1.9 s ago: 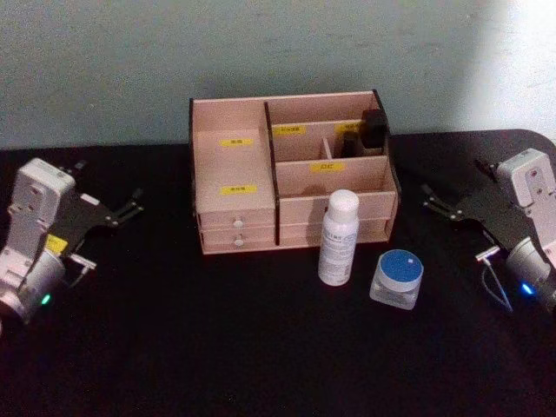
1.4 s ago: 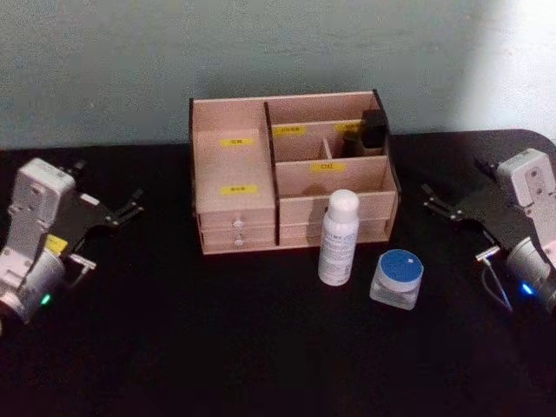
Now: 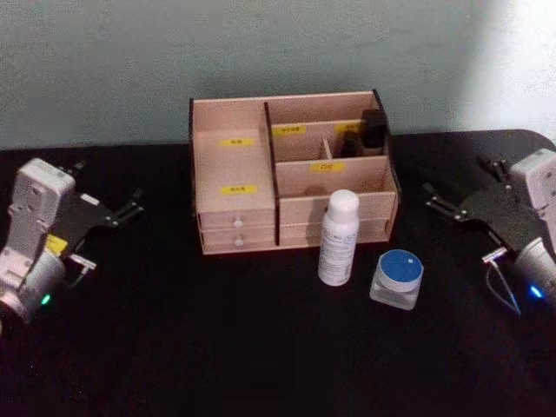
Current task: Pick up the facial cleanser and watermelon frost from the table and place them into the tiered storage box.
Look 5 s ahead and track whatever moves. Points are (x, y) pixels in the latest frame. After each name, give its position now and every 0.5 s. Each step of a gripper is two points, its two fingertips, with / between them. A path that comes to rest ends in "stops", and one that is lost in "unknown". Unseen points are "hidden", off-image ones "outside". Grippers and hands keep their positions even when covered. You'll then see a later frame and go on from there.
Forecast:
robot's right gripper: (430, 185)/(480, 156) (424, 208)/(474, 175) (377, 248)/(419, 207) (350, 261)/(389, 220) (340, 253)/(377, 216) (331, 251)/(368, 216) (326, 245)/(363, 211) (319, 245)/(356, 212) (316, 244)/(352, 211) stops

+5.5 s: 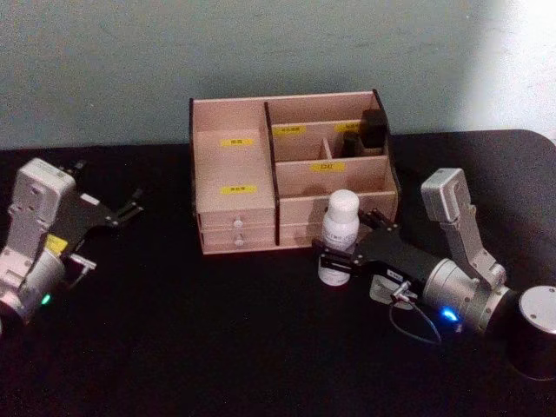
white spray bottle: (339, 238) (341, 236) (341, 235) (343, 231) (354, 207) (351, 174) (344, 141) (336, 112) (324, 107) (317, 106) (312, 107)
robot's right gripper: (316, 241)/(353, 210) (320, 236)/(347, 214) (323, 234)/(345, 216) (323, 233)/(345, 214) (334, 211)/(357, 192) (339, 158)/(363, 140) (330, 124)/(355, 108) (317, 109)/(342, 94) (306, 105)/(330, 89) (299, 105)/(322, 89) (293, 104)/(317, 88)

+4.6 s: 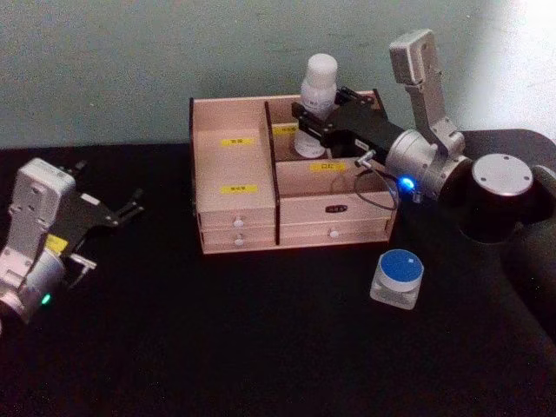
white spray bottle: (315, 106) (312, 107) (310, 112) (307, 118) (307, 124) (307, 129) (308, 132) (309, 134) stops
robot's right gripper: (298, 104)/(321, 88) (293, 105)/(317, 89) (293, 111)/(316, 96) (290, 118)/(312, 103) (290, 124)/(312, 109) (290, 127)/(313, 113) (291, 128)/(313, 114) (285, 132)/(319, 110) (284, 133)/(321, 109) (291, 117)/(332, 93) (314, 118)/(355, 92)

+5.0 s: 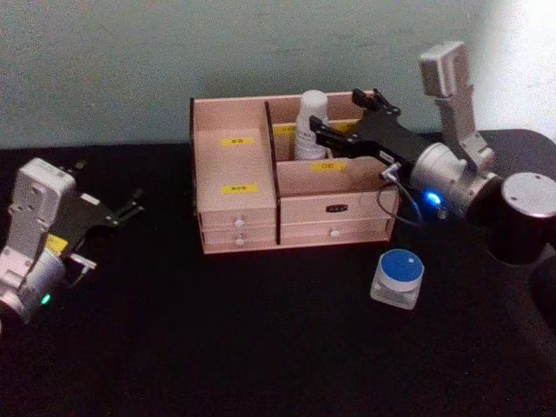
robot's right gripper: (314, 118)/(355, 92) (355, 164)/(396, 134) (387, 223)/(426, 189) (393, 266)/(431, 231) (391, 279)/(428, 246) (390, 286)/(426, 255) (389, 286)/(425, 256) (388, 286)/(424, 256) (386, 285)/(421, 255) stops

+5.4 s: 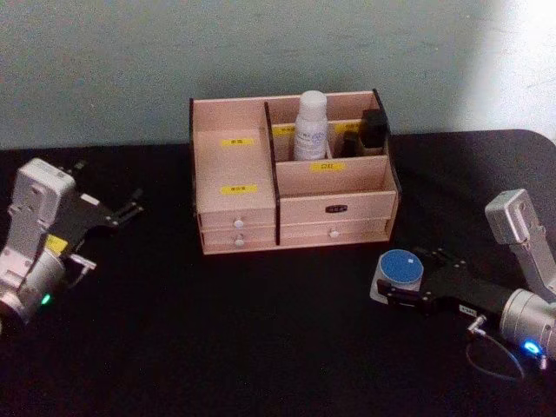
clear jar with blue lid: (397, 280) (397, 280) (397, 280) (397, 280) (397, 280) (397, 280) (397, 280) (398, 279) (398, 279) (392, 271) (379, 251)
robot's right gripper: (382, 282)/(417, 251) (380, 281)/(416, 250) (379, 280)/(414, 249) (380, 279)/(416, 249) (380, 279)/(416, 249) (380, 279)/(416, 249) (382, 277)/(412, 250) (384, 274)/(410, 252) (384, 275)/(410, 252) (379, 270)/(405, 246) (365, 248)/(389, 221)

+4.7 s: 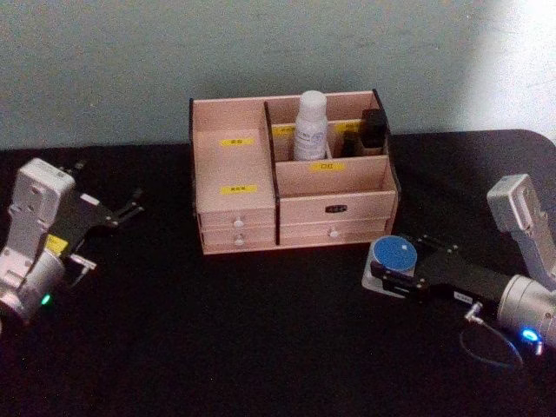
clear jar with blue lid: (390, 268) (369, 240) (336, 214) (303, 197) (272, 185) (255, 175) (246, 170) (240, 166) (239, 162) stops
robot's right gripper: (376, 263)/(401, 238) (355, 237)/(379, 209) (318, 213)/(341, 183) (288, 198)/(309, 166) (254, 186)/(275, 155) (239, 176)/(259, 147) (228, 171)/(249, 143) (223, 165)/(244, 139) (223, 160)/(245, 136) stops

